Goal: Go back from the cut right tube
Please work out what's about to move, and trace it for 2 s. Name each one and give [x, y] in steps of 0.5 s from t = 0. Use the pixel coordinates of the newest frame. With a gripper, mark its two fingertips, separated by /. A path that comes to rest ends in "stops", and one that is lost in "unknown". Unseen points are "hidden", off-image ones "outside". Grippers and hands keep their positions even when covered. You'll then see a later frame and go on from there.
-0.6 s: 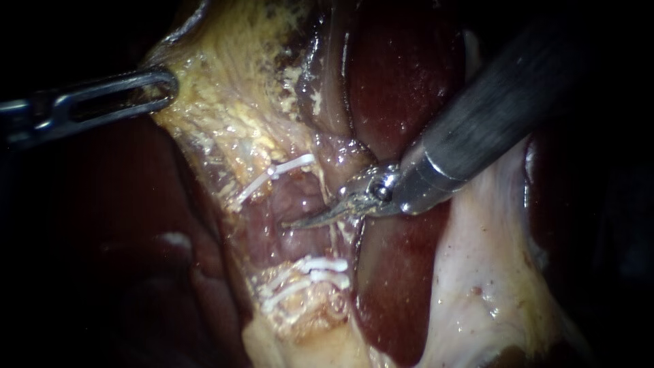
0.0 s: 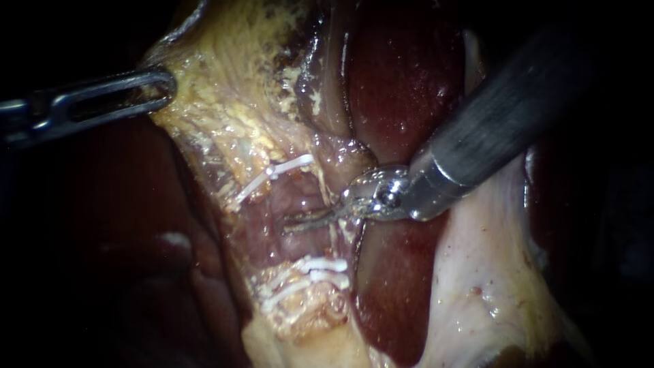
gallbladder with yellow fatty tissue: [255, 90] [255, 90] [255, 90] [267, 92] [296, 96]
left gripper (fenestrated forceps): [175, 85]/[172, 94] [175, 85]/[172, 94] [175, 84]/[172, 94] [202, 91]/[199, 101] [271, 108]/[267, 119]
right gripper (curved scissors): [283, 219]/[283, 231] [295, 214]/[300, 253] [338, 205]/[349, 253] [384, 176]/[395, 234] [387, 178]/[400, 237]

